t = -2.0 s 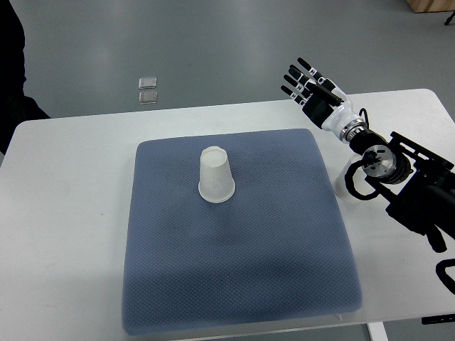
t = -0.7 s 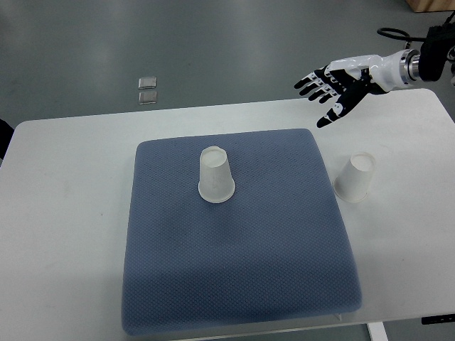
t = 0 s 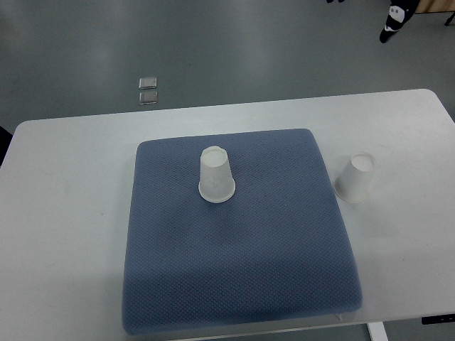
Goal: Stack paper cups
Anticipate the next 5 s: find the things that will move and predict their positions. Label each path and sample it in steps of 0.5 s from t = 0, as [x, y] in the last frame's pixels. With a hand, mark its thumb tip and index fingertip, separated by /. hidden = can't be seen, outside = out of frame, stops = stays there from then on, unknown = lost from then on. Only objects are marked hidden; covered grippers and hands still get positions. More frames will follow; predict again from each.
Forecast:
white paper cup: [355, 178] [355, 178] [355, 178] [355, 178] [355, 178] [355, 178] [354, 178] [360, 165] [390, 98] [378, 56] [288, 69]
five-fingered robot hand: [382, 41]/[328, 1] [395, 71]/[344, 34] [377, 132]/[339, 98] [375, 158]/[343, 125] [371, 176]/[342, 143] [370, 186]/[343, 153] [366, 184]/[344, 161] [368, 166]/[351, 150] [403, 98]/[378, 82] [394, 56]/[364, 38] [301, 69]/[273, 51]

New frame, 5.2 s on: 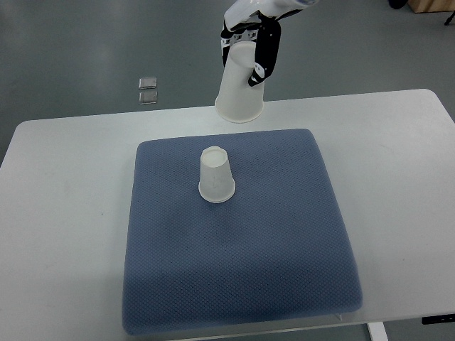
white paper cup: [240, 83] [213, 119] [211, 124] [210, 128] [210, 134] [213, 147] [215, 165] [215, 171] stops
five-fingered robot hand: [250, 85]/[225, 65] [220, 121]/[196, 103] [218, 125]/[196, 107] [217, 129]/[196, 111] [219, 136]/[198, 117] [222, 142]/[199, 120] [219, 141]/[193, 115] [195, 105]/[180, 76] [197, 55]/[202, 28] [268, 44]/[279, 36] [307, 71]/[310, 59]

